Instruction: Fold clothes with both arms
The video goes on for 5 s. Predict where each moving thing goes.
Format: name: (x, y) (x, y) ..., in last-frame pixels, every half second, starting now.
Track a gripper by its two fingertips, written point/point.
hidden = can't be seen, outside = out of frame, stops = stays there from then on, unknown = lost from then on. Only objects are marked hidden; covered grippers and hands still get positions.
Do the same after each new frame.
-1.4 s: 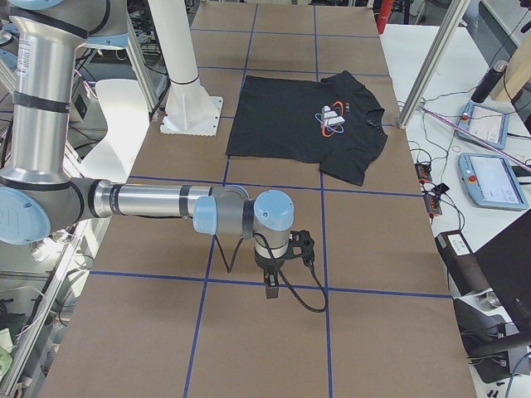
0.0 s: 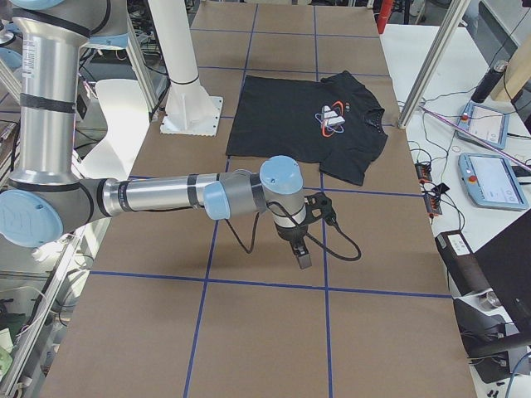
robot's left gripper: outside outside outside outside/(324, 2) stops
robot's right gripper: (299, 233)/(312, 258) (325, 212)/(337, 238) (341, 170)/(353, 193) (348, 145)/(355, 164) (359, 156)/(365, 174) (358, 164)/(364, 181) (355, 171)/(361, 186) (357, 176)/(361, 188) (359, 180)/(360, 184) (361, 174)/(361, 174) (360, 151)/(360, 151)

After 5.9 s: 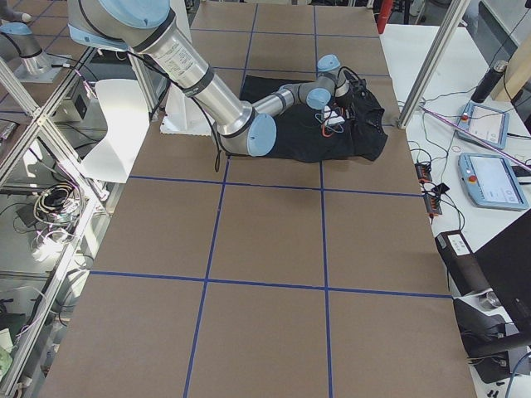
robot's right gripper: (355, 122)/(355, 122) (350, 122)/(350, 123) (354, 117)/(354, 124) (360, 123)/(364, 140) (356, 135)/(358, 153) (349, 141)/(351, 156) (349, 146)/(350, 151) (350, 143)/(350, 143) (349, 137)/(349, 138) (339, 132)/(339, 133) (325, 132)/(328, 140)

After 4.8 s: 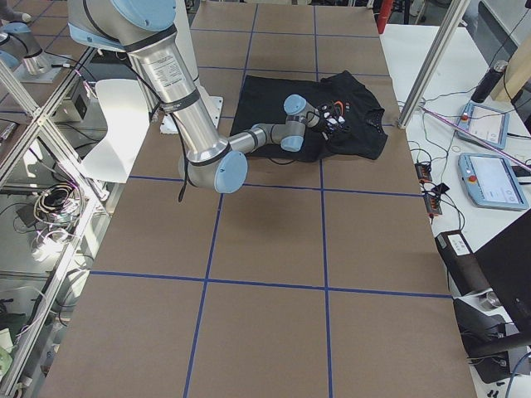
robot's left gripper: outside/(322, 6) outside/(322, 7) (336, 8)/(329, 16) (347, 33)/(343, 41) (348, 55)/(347, 65) (346, 67)/(346, 75) (347, 70)/(347, 76) (348, 73)/(347, 74) (349, 71)/(349, 71) (349, 69)/(349, 69) (345, 86)/(345, 86)
robot's right gripper: (332, 133)/(333, 136) (319, 127)/(325, 141) (330, 129)/(335, 145) (346, 146)/(352, 164) (347, 174)/(355, 195) stops

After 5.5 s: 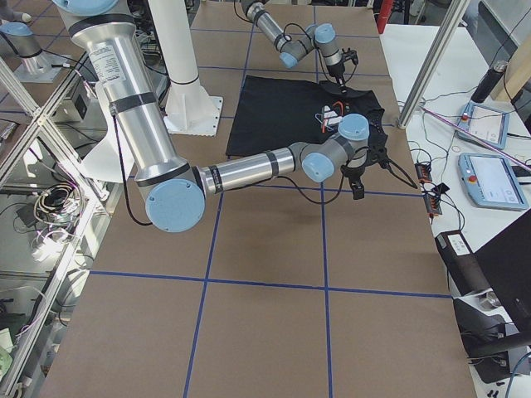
robot's left gripper: (345, 96)/(345, 96) (341, 88)/(341, 93) (325, 67)/(322, 74) (300, 62)/(296, 67) (277, 67)/(273, 71) (262, 74)/(258, 79) (256, 75)/(252, 80) (253, 74)/(250, 80) (251, 77)/(248, 81) stops
robot's right gripper: (348, 177)/(356, 197) (349, 170)/(357, 190) (333, 148)/(337, 167) (293, 138)/(294, 157) (261, 136)/(259, 153) (249, 134)/(246, 151) stops

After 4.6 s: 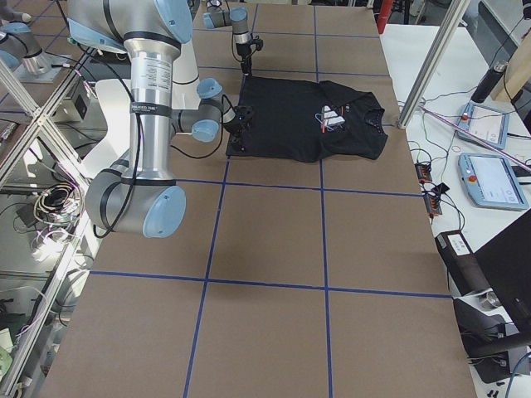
black printed T-shirt: (305, 119) (305, 119) (305, 119) (305, 119) (305, 119) (305, 119) (305, 119) (305, 119) (305, 119) (304, 117) (296, 113)
robot's left gripper: (250, 77)/(248, 81) (250, 78)/(248, 80) (249, 78)/(249, 78) (248, 78)/(248, 78) (248, 78)/(248, 78) (248, 78)/(248, 78) (248, 78)/(248, 78) (248, 78)/(248, 78) (247, 77)/(247, 77) (246, 70)/(246, 70) (241, 53)/(241, 53)
robot's right gripper: (249, 133)/(246, 151) (248, 133)/(245, 151) (246, 137)/(243, 154) (237, 142)/(234, 158) (234, 144)/(232, 157) (234, 145)/(232, 156) (233, 147)/(232, 154) (232, 149)/(232, 150) (232, 145)/(232, 146) (242, 135)/(242, 135) (234, 124)/(234, 124)

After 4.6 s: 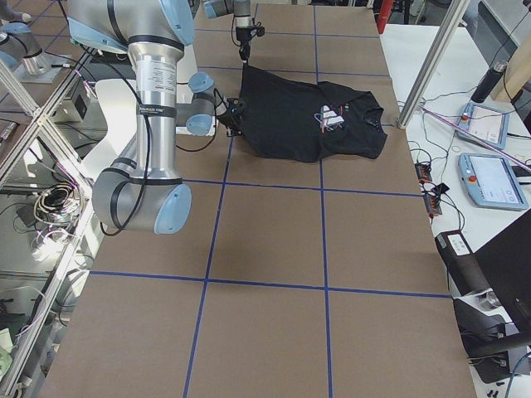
black printed T-shirt: (304, 116) (294, 112) (284, 109) (293, 114) (303, 115) (314, 116) (318, 116) (320, 116) stops
robot's left gripper: (246, 67)/(246, 67) (239, 50)/(239, 50) (238, 46)/(238, 46) (272, 54)/(272, 54) (301, 52)/(301, 52) (319, 50)/(319, 50) (331, 52)/(331, 52) (342, 62)/(342, 62) (344, 71)/(344, 72) (343, 71)/(342, 74) (331, 59)/(325, 66)
robot's right gripper: (244, 133)/(244, 133) (228, 120)/(228, 121) (221, 115)/(221, 115) (259, 123)/(259, 123) (299, 120)/(299, 120) (325, 115)/(325, 116) (343, 118)/(343, 118) (355, 132)/(355, 132) (353, 147)/(353, 147) (352, 146)/(351, 154) (344, 137)/(344, 154)

